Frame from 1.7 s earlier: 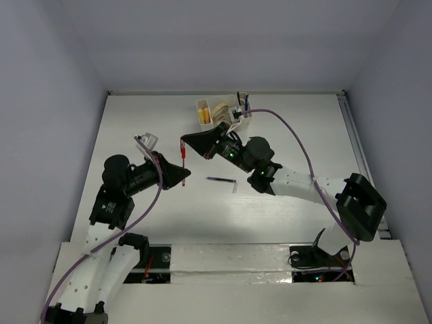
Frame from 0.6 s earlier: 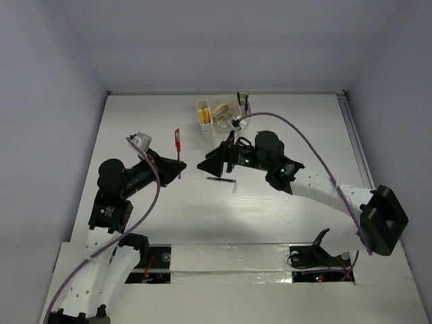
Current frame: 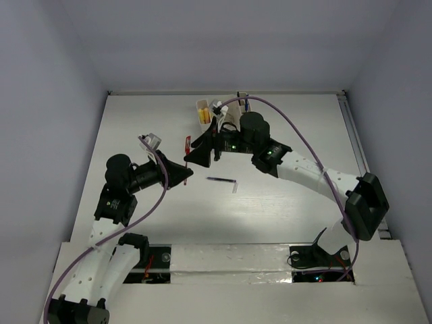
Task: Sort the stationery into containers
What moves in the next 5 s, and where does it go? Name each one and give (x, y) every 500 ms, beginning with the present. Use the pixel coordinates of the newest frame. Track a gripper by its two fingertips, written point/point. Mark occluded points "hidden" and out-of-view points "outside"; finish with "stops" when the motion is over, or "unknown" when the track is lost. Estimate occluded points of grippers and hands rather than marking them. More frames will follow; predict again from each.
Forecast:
red pen: (186, 160) (189, 152) (227, 114) (251, 93) (250, 99) (249, 106) stops
purple pen: (221, 180) (221, 180) (221, 180) (221, 180) (221, 180) (221, 180) (221, 180) (221, 180) (220, 177) (210, 166) (198, 153)
robot's left gripper: (192, 170)/(192, 170) (191, 169)/(193, 171) (184, 164)/(197, 175) (183, 164)/(196, 176) (182, 164)/(196, 176) (182, 164)/(196, 175) (179, 163)/(194, 174) (174, 162)/(191, 171) stops
robot's right gripper: (184, 158)/(190, 146) (182, 152)/(182, 152) (225, 104)/(226, 104) (254, 81)/(255, 81) (249, 92)/(251, 92) (241, 100)/(258, 96) (218, 151)/(224, 145) (217, 183)/(225, 172) (215, 176)/(216, 174) (208, 161)/(208, 161) (196, 148)/(196, 148)

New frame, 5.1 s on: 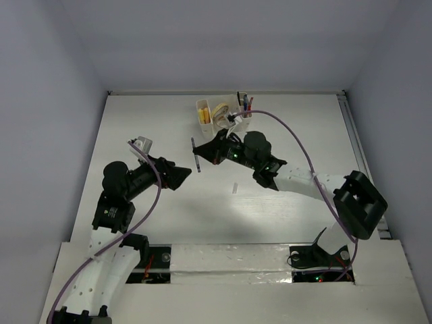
purple pen: (196, 155) (180, 164) (178, 163) (176, 163) (175, 163) (175, 163) (175, 163) (175, 163) (176, 163) (179, 164) (181, 165)
clear pen cap: (235, 188) (235, 188) (235, 188) (235, 188) (235, 188) (235, 188) (235, 188) (235, 189) (229, 185) (206, 147) (185, 131)
robot's left gripper: (175, 162)/(190, 169) (180, 165)/(186, 167) (182, 166)/(183, 166) (181, 165)/(182, 166) (180, 166)/(181, 166) (180, 166)/(181, 166) (180, 166)/(181, 166) (180, 166)/(181, 166) (180, 166)/(181, 167) (183, 167)/(184, 168) (185, 167)/(186, 168)
robot's right gripper: (193, 150)/(193, 150) (178, 160)/(178, 160) (179, 159)/(182, 157) (226, 165)/(237, 165) (237, 181)/(248, 180) (235, 183)/(242, 182) (233, 185)/(240, 184) (233, 187)/(236, 186) (231, 184)/(231, 184) (204, 137)/(205, 137) (187, 123)/(188, 123)

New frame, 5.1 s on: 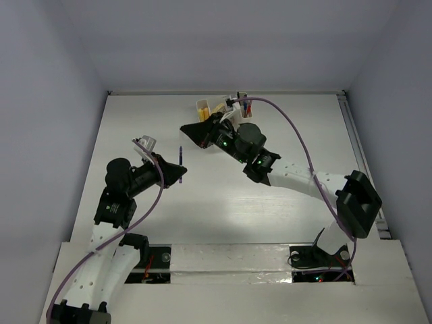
purple pen: (181, 165) (181, 165) (180, 165) (180, 164) (179, 164) (180, 165) (180, 167) (180, 171) (180, 177) (180, 184) (180, 190)
clear pen cap: (181, 133) (178, 135) (178, 135) (178, 135) (178, 137) (179, 141) (179, 145) (179, 150) (181, 157) (182, 164) (182, 171)
robot's left gripper: (185, 167)/(186, 168) (185, 167)/(186, 168) (184, 167)/(185, 168) (184, 167)/(185, 167) (183, 166)/(184, 167) (183, 169)/(184, 169) (184, 169)/(185, 170) (183, 174)/(184, 174) (183, 178)/(184, 179) (183, 186)/(184, 187) (182, 192)/(183, 192)
robot's right gripper: (183, 125)/(183, 125) (179, 128)/(180, 127) (179, 127)/(180, 127) (179, 127)/(180, 127) (178, 129)/(179, 129) (179, 134)/(180, 134) (178, 140)/(179, 140) (180, 147)/(180, 146) (181, 152)/(181, 152) (180, 162)/(181, 162) (182, 169)/(183, 169)

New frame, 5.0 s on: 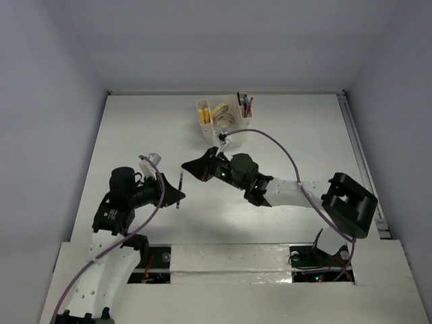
purple pen: (180, 190) (172, 170) (169, 159) (177, 161) (180, 163) (184, 160) (223, 121) (254, 92) (251, 99) (248, 107) (248, 107)
clear pen cap: (182, 171) (171, 150) (166, 139) (175, 141) (180, 142) (182, 141) (226, 105) (260, 78) (256, 87) (250, 99) (250, 99)
robot's left gripper: (182, 192)/(183, 192) (177, 173)/(178, 174) (174, 162)/(175, 162) (182, 165)/(183, 165) (186, 167)/(186, 167) (186, 166)/(187, 167) (181, 164)/(188, 169) (179, 163)/(188, 170) (177, 162)/(190, 171) (174, 161)/(190, 171) (170, 160)/(187, 169)
robot's right gripper: (182, 169)/(183, 169) (182, 203)/(182, 203) (198, 210)/(198, 210) (192, 159)/(201, 147) (178, 155)/(183, 148) (177, 151)/(178, 151) (225, 102)/(226, 102) (256, 78)/(257, 78) (251, 90)/(252, 90) (240, 99)/(260, 97) (260, 94)/(282, 95)

